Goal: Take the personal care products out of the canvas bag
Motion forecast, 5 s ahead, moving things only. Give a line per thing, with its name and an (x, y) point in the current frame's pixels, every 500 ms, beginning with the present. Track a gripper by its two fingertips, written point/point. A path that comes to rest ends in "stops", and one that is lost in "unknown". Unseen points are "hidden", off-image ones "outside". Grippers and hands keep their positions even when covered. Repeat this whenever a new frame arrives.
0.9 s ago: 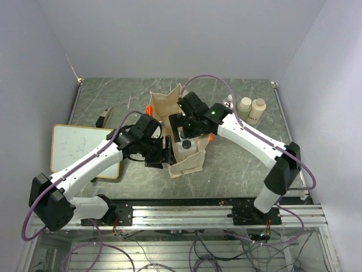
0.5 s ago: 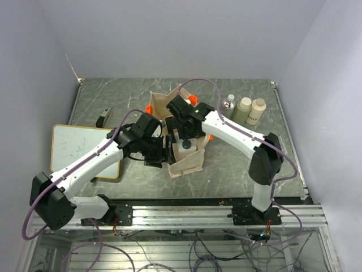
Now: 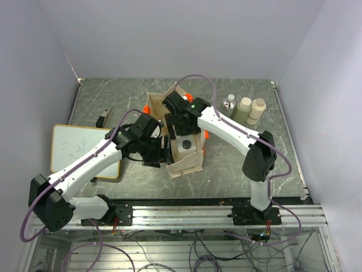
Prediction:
white rectangular bottle with black cap: hidden (186, 118) (213, 91) (234, 116) (236, 120) (228, 119) (228, 119) (228, 119) (228, 119) hidden (228, 119)
robot's left gripper: (160, 166)/(175, 164) (160, 164)/(174, 162) (160, 163)/(175, 162) (161, 162)/(175, 161) (161, 161)/(176, 159) (162, 158)/(176, 156) (162, 156)/(177, 155) (161, 162)/(176, 159) (167, 164)/(181, 162) (166, 167)/(180, 165) (165, 170)/(179, 168)
robot's right gripper: (175, 138)/(191, 134) (183, 111)/(197, 115) (216, 80)/(221, 92) (234, 108)/(248, 117) (234, 115)/(249, 118) (222, 114)/(237, 115) (222, 113)/(241, 113) (222, 113)/(243, 114) (176, 124)/(192, 120) (179, 150)/(197, 144) (177, 149)/(196, 141)

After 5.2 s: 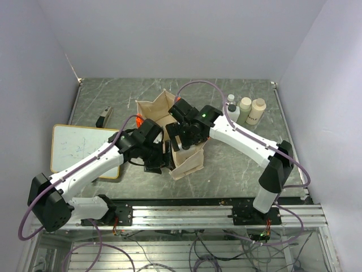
white rectangular bottle with black cap: (186, 151) (186, 151) (185, 145) (184, 138) (196, 111) (216, 104) (243, 138) (251, 129) (249, 120) stops
robot's left gripper: (162, 172)/(176, 170) (164, 170)/(178, 168) (162, 168)/(177, 167) (160, 160)/(176, 159) (155, 151)/(172, 150) (155, 150)/(173, 149) (157, 145)/(175, 145) (152, 146)/(171, 145) (150, 146)/(168, 146) (150, 145)/(168, 144) (152, 141)/(171, 140)
robot's right gripper: (175, 150)/(194, 143) (176, 157)/(194, 150) (177, 153)/(192, 148) (175, 138)/(191, 136) (182, 104)/(194, 111) (220, 91)/(231, 98) (238, 139)/(254, 143) (245, 122)/(261, 125) (242, 118)/(257, 120) (241, 119)/(258, 121) (245, 111)/(266, 114)

